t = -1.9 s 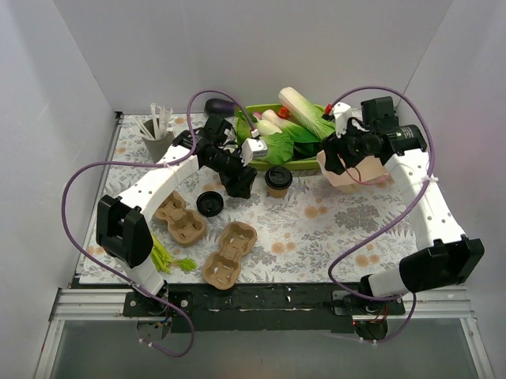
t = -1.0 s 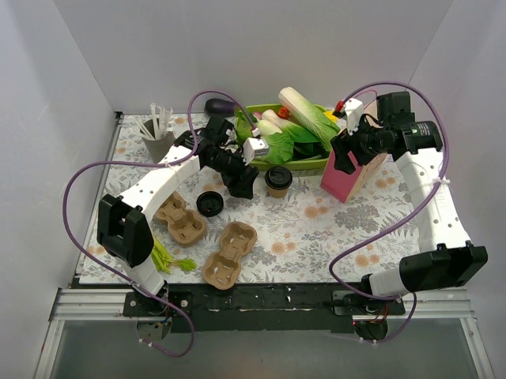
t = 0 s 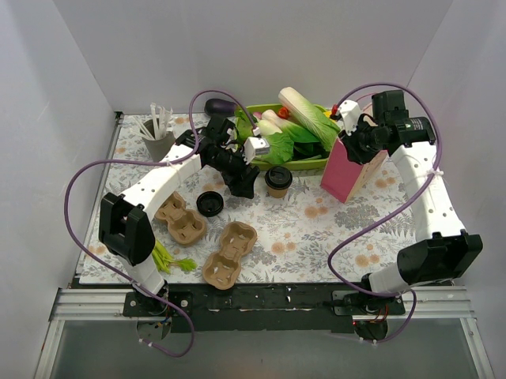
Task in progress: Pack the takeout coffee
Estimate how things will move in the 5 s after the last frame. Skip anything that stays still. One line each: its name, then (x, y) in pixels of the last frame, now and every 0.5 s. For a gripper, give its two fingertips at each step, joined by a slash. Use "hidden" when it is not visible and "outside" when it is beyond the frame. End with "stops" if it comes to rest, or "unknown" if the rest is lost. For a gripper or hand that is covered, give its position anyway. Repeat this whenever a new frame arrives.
brown and pink paper bag: (354, 164) (342, 174) (335, 180) (335, 181) (335, 181) (335, 179) (337, 178) (338, 176) stops
robot's left gripper: (248, 183)/(254, 197) (248, 184)/(254, 198) (246, 188)/(252, 202) (243, 192)/(249, 206) (240, 198)/(246, 212) (236, 201)/(242, 215) (227, 206)/(233, 221) (219, 234)/(228, 243) (226, 235)/(239, 243) (228, 240)/(242, 246) (223, 249)/(236, 252)
robot's right gripper: (350, 158)/(352, 155) (335, 169)/(335, 169) (320, 151)/(327, 142) (340, 148)/(351, 128) (337, 143)/(343, 120) (334, 137)/(335, 130) (359, 142)/(359, 142) (367, 154)/(367, 154) (367, 152)/(367, 152) stops

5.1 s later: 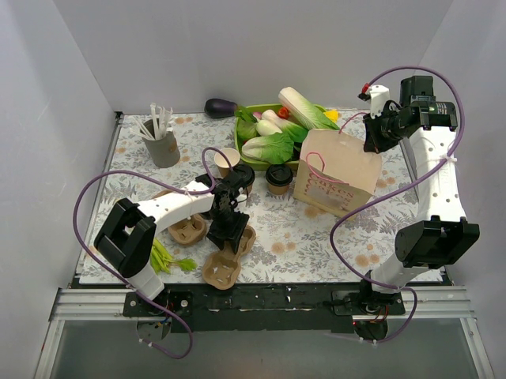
brown and pink paper bag: (338, 174) (337, 174) (336, 174) (333, 177) (330, 188) (318, 205) (293, 215) (290, 210) stops
brown pulp cup carrier: (229, 255) (230, 254) (231, 253) (234, 232) (238, 202) (244, 173) (250, 138) (267, 148) (295, 157) (297, 176) (293, 185)
robot's left gripper: (223, 249)/(236, 252) (228, 248)/(238, 251) (231, 249)/(236, 252) (233, 234)/(239, 237) (240, 202)/(244, 205) (246, 164)/(250, 168) (243, 130)/(248, 135) (262, 146)/(264, 153) (291, 154)/(291, 162) (296, 174)/(295, 182) (287, 183)/(286, 191)
robot's right gripper: (366, 149)/(366, 149) (367, 148)/(367, 148) (367, 148)/(367, 148) (364, 155)/(364, 155) (363, 170)/(363, 170) (341, 185)/(341, 185) (318, 191)/(318, 191) (314, 190)/(324, 170) (336, 158)/(356, 135) (356, 145)/(387, 125) (357, 136)/(388, 118)

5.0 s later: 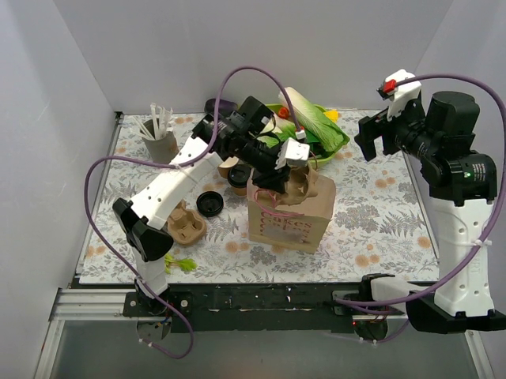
brown pulp cup carrier: (293, 186) (290, 199) (288, 206) (288, 212) hidden (290, 215) (290, 214) (289, 212) stops
robot's left gripper: (287, 185)/(286, 192) (291, 196)/(290, 203) (287, 201)/(286, 208) (283, 211)/(282, 218) (282, 216)/(281, 222) (281, 210)/(277, 229) (289, 199)/(288, 221) (297, 198)/(295, 218) (313, 154)/(321, 178) (270, 150)/(286, 180) (274, 165)/(283, 176)
robot's right gripper: (357, 136)/(388, 119) (354, 138)/(382, 122) (348, 142)/(373, 126) (344, 148)/(368, 132) (342, 152)/(365, 137) (341, 152)/(364, 137) (340, 167)/(361, 152) (338, 177)/(357, 165) (337, 171)/(355, 159) (330, 164)/(345, 154) (319, 171)/(328, 164)

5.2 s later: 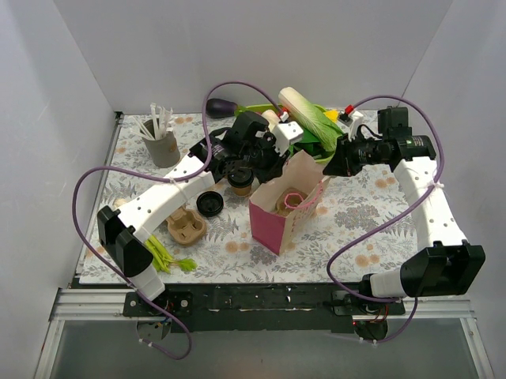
brown and pink paper bag: (288, 203) (293, 192) (299, 201) (303, 210) (303, 210) (302, 211) (305, 223) (309, 231) (314, 239) (314, 234) (314, 233)
brown pulp cup carrier: (287, 210) (292, 199) (297, 209) (300, 219) (300, 219) (300, 219) (304, 224) (305, 231) (306, 237) (309, 239) (310, 240)
robot's left gripper: (280, 171)/(282, 174) (291, 158)/(292, 159) (291, 156)/(300, 174) (298, 141)/(305, 169) (268, 134)/(282, 161) (234, 124)/(253, 147) (234, 147)/(250, 171) (237, 163)/(247, 188) (236, 179)/(240, 201) (237, 163)/(241, 186) (239, 164)/(242, 186)
robot's right gripper: (324, 171)/(325, 170) (332, 163)/(332, 163) (329, 179)/(338, 174) (325, 163)/(333, 143) (306, 175)/(306, 161) (309, 173)/(309, 173) (322, 191)/(322, 191) (329, 216)/(329, 216) (329, 220)/(329, 220) (328, 216)/(328, 216) (328, 215)/(328, 215)

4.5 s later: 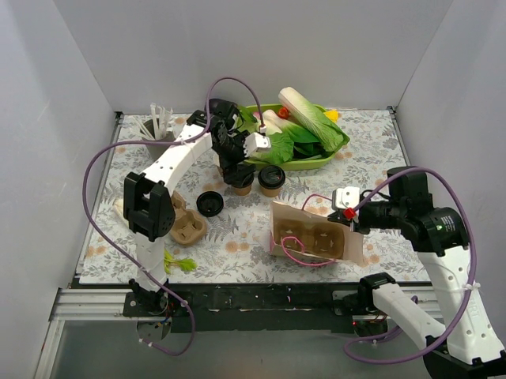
brown and pink paper bag: (314, 235) (314, 233) (315, 232) (315, 232) (316, 231) (318, 228) (319, 228) (319, 229) (319, 230) (316, 238) (312, 247)
brown pulp cup carrier: (309, 239) (310, 240) (310, 240) (310, 240) (310, 240) hidden hidden hidden (311, 242) (311, 246) (310, 251)
coffee cup with black lid: (241, 179) (241, 179) (241, 179) (241, 180) (245, 175) (258, 160) (293, 169) (316, 202) (313, 218) (304, 225) (294, 229)
robot's left gripper: (238, 163)/(241, 186) (239, 164)/(242, 186) (240, 163)/(242, 185) (241, 166)/(242, 183) (240, 166)/(243, 182) (241, 147)/(247, 166) (288, 145)/(289, 169) (315, 183)/(312, 208) (316, 201)/(312, 225) (298, 211)/(293, 236) (297, 209)/(294, 233)
robot's right gripper: (328, 216)/(328, 216) (328, 215)/(328, 215) (327, 215)/(327, 215) (327, 215)/(327, 215) (329, 214)/(329, 214) (328, 207)/(336, 188) (334, 180)/(348, 161) (362, 146)/(388, 129) (352, 166)/(375, 152) (333, 197)/(347, 178) (341, 204)/(354, 183)

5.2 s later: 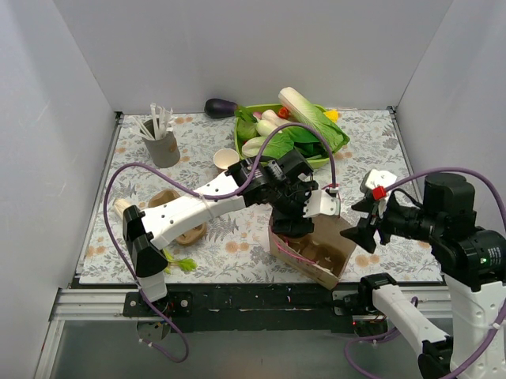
brown and pink paper bag: (312, 247) (308, 244) (297, 225) (291, 226) (286, 230) (282, 232) (278, 233) (277, 229) (276, 221) (279, 221) (281, 221)
brown pulp cup carrier: (310, 251) (306, 249) (294, 228) (289, 229) (286, 230) (282, 229) stops
robot's left gripper: (297, 209)/(294, 233) (290, 210)/(287, 235) (281, 211)/(277, 236) (277, 210)/(271, 234) (273, 211)/(266, 234) (270, 209)/(263, 232) (266, 211)/(259, 235) (266, 210)/(260, 232) (269, 205)/(263, 227) (271, 203)/(265, 225) (274, 203)/(269, 225)
robot's right gripper: (340, 229)/(351, 206) (333, 218)/(337, 211) (321, 194)/(321, 194) (318, 200)/(318, 200) (312, 203)/(312, 203) (304, 205)/(304, 205) (302, 210)/(302, 210) (300, 209)/(300, 209) (303, 204)/(303, 204) (305, 201)/(305, 201) (306, 206)/(306, 206)

